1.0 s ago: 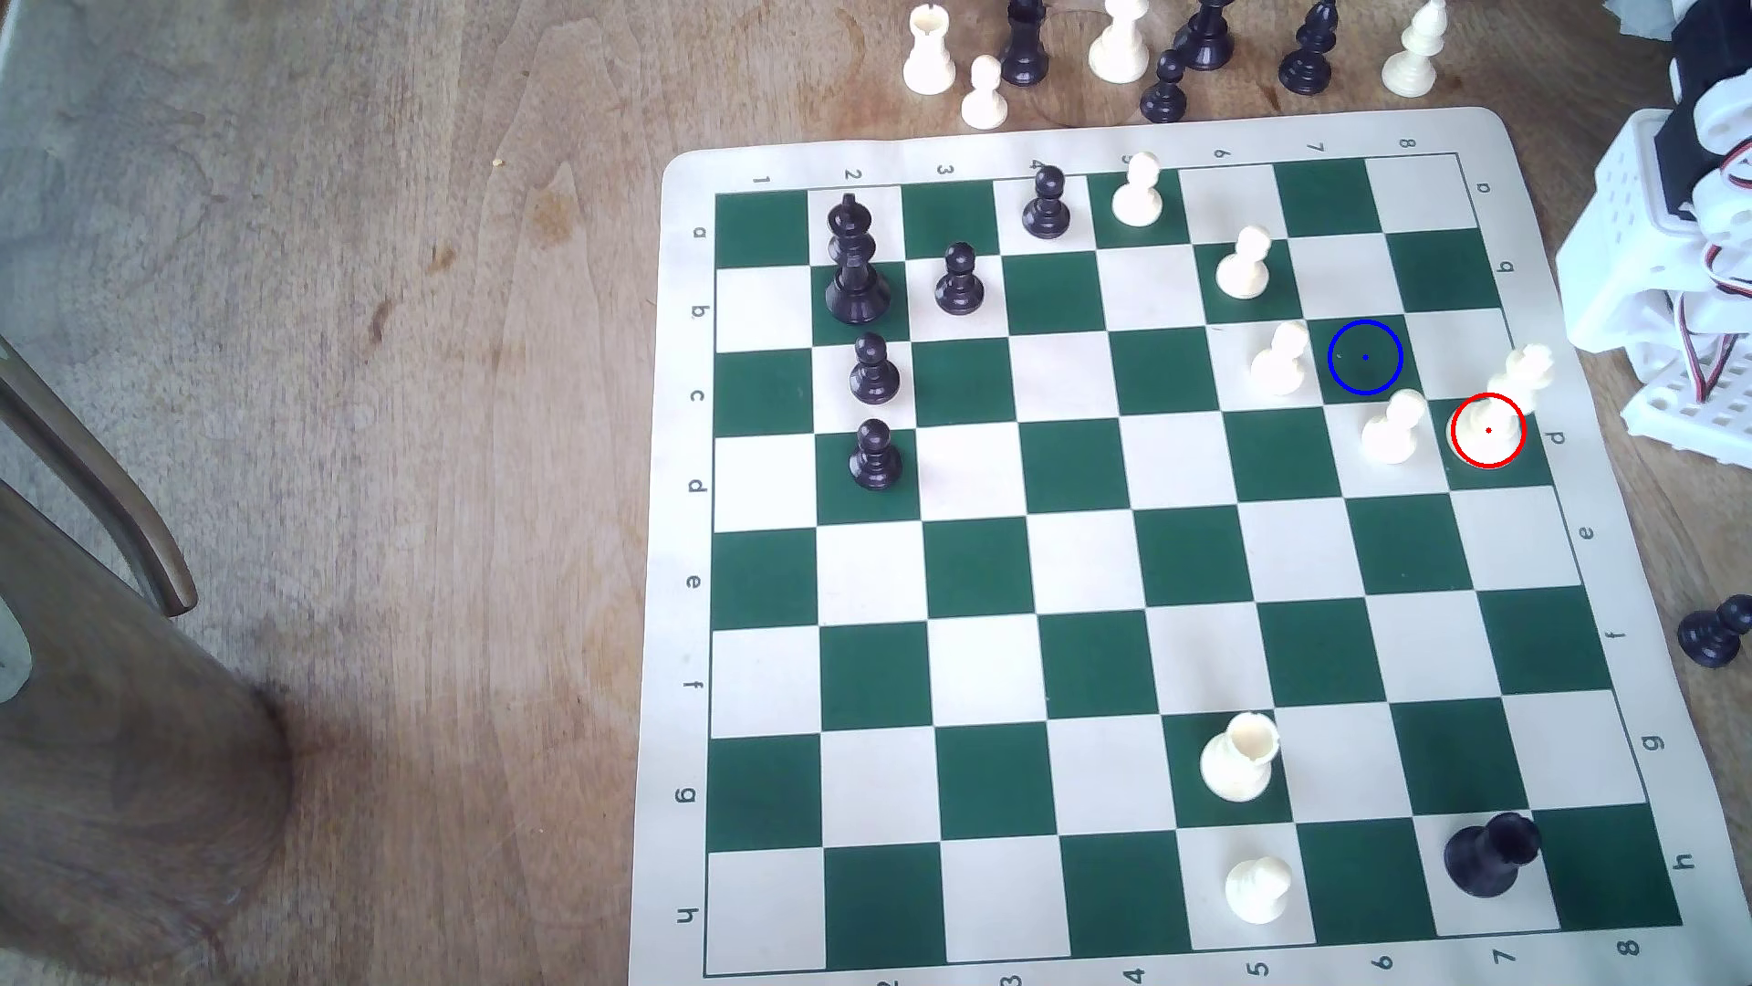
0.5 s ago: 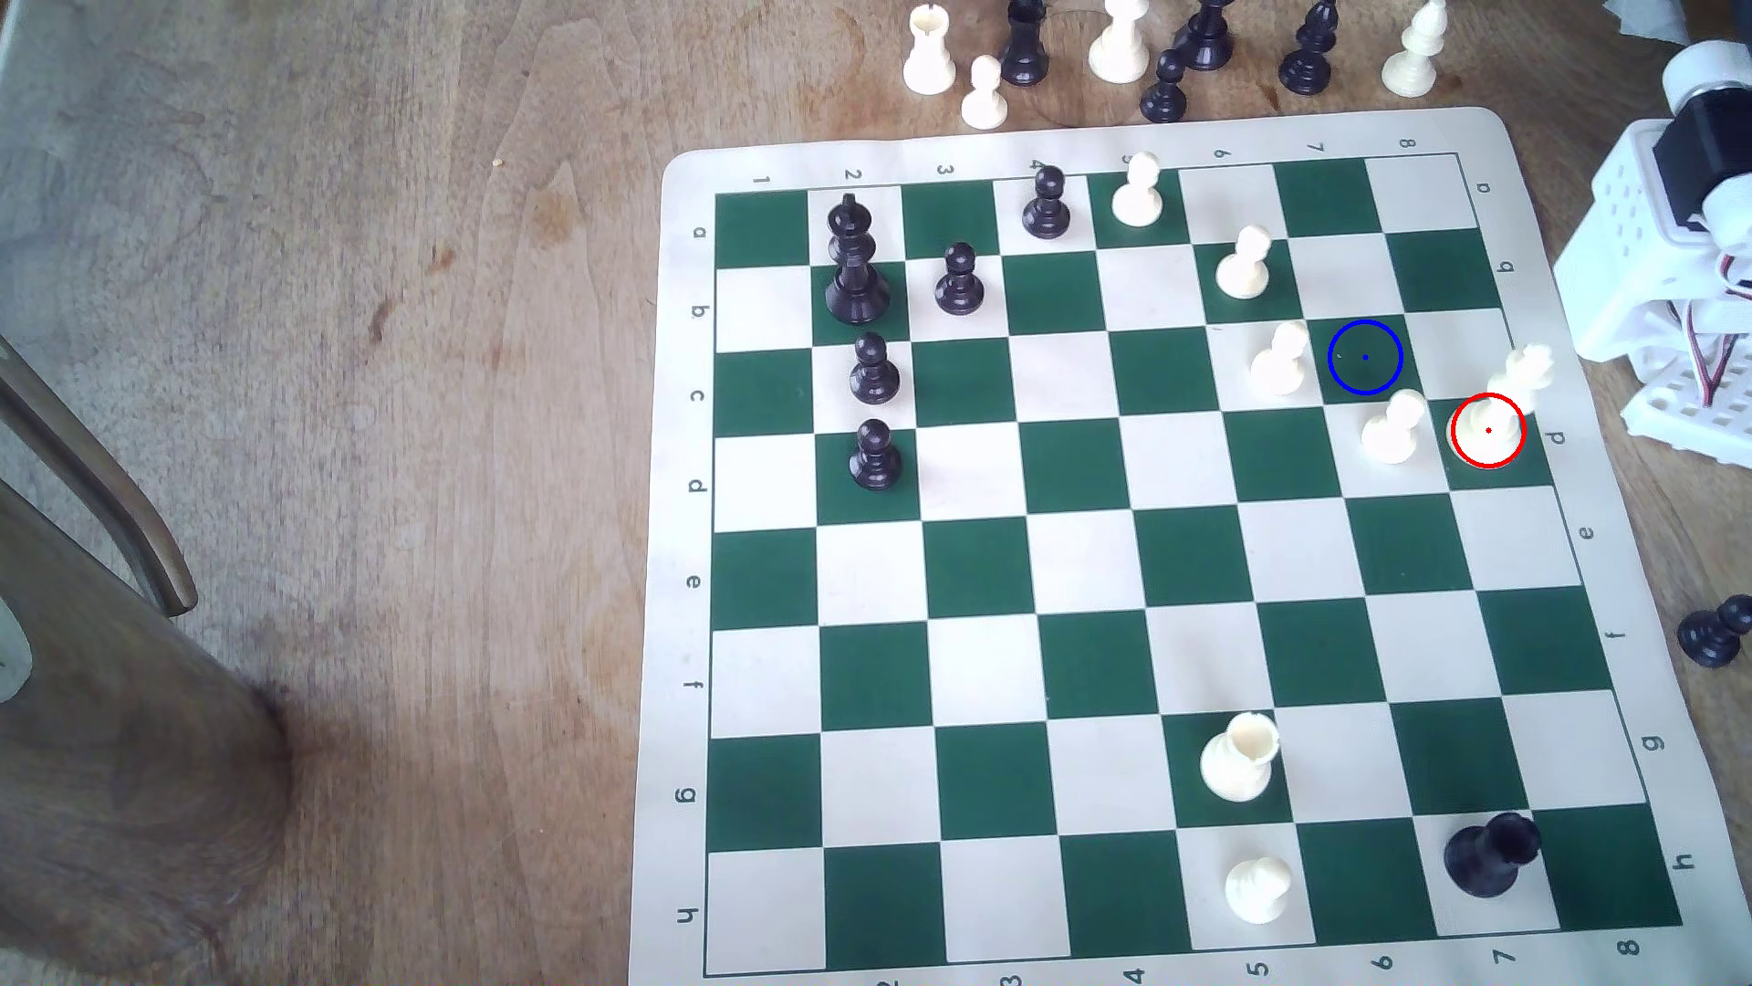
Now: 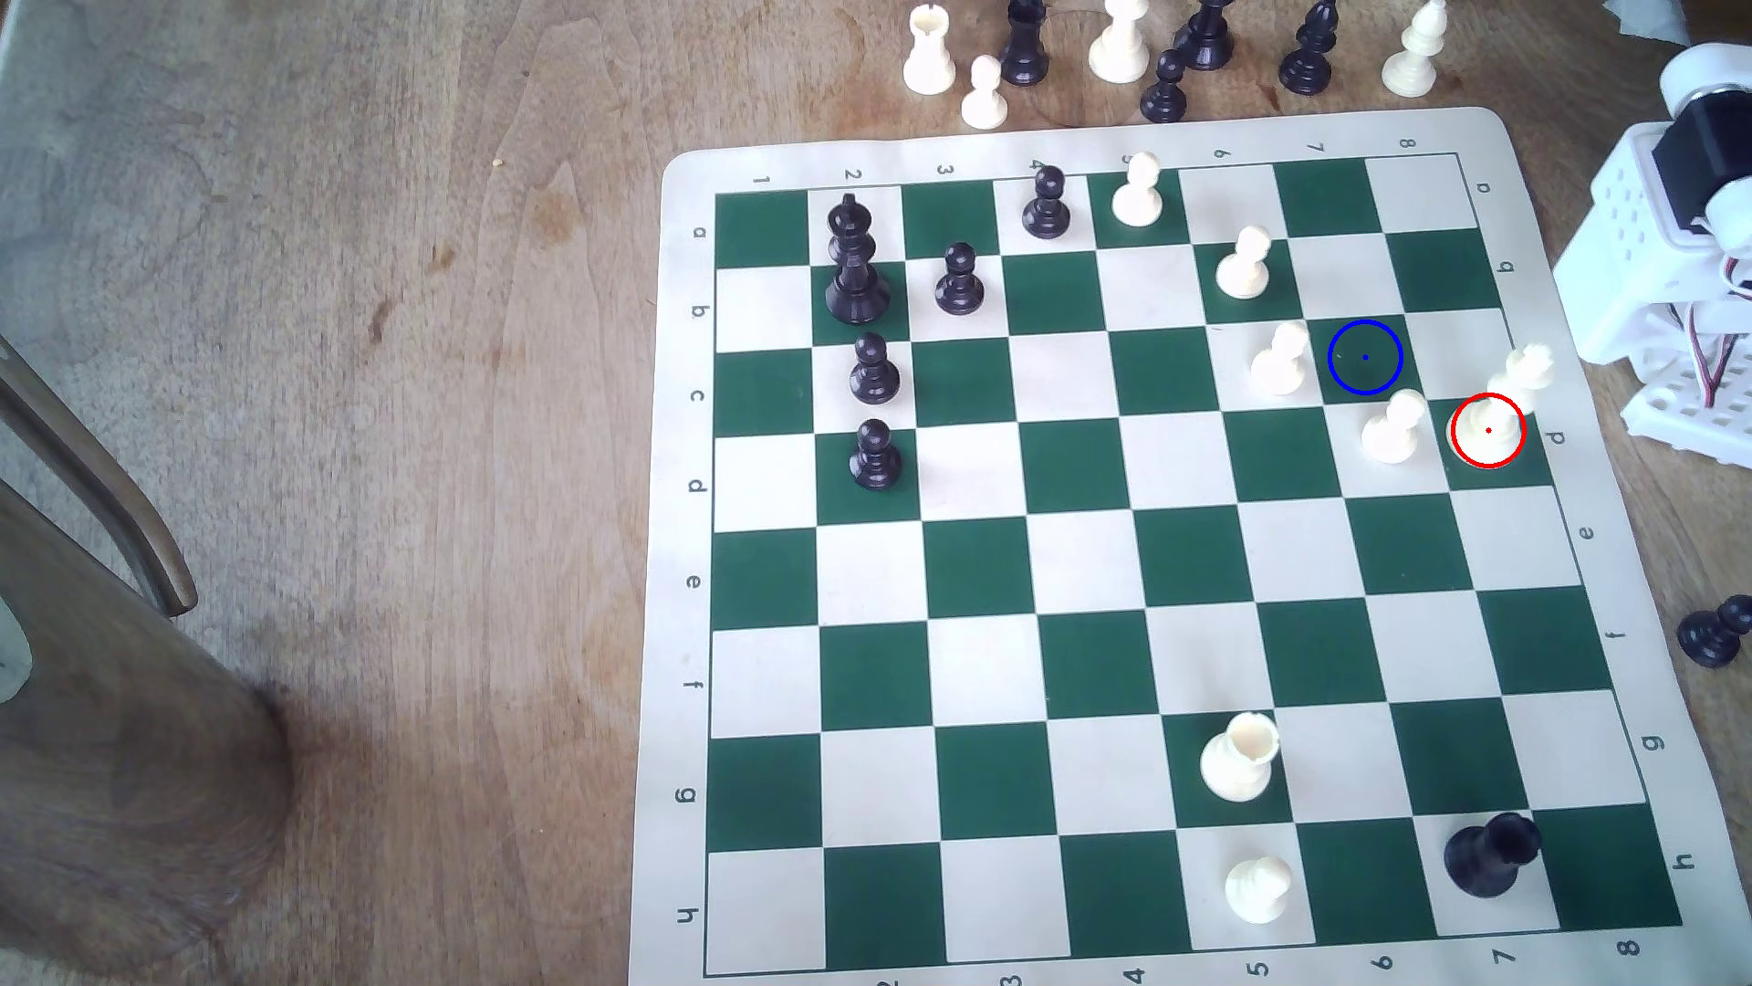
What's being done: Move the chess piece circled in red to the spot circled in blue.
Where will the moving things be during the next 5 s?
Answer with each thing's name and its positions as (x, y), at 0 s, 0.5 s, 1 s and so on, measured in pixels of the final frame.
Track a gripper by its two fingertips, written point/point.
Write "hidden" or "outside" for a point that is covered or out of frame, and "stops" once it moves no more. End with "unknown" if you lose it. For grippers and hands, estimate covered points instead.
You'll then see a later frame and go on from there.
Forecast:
white chess king: (1500, 405) (1500, 405) (1500, 405) (1500, 405) (1500, 405) (1500, 405) (1498, 402) (1494, 394) (1489, 386) (1462, 334) (1405, 305)
gripper: outside outside outside (1522, 339)/(1494, 278) (1507, 357)/(1486, 292) (1518, 360)/(1503, 300) (1516, 383)/(1500, 329) (1529, 391)/(1518, 360) (1551, 385)/(1544, 367) (1523, 334)/(1516, 316) (1445, 278)/(1442, 261)

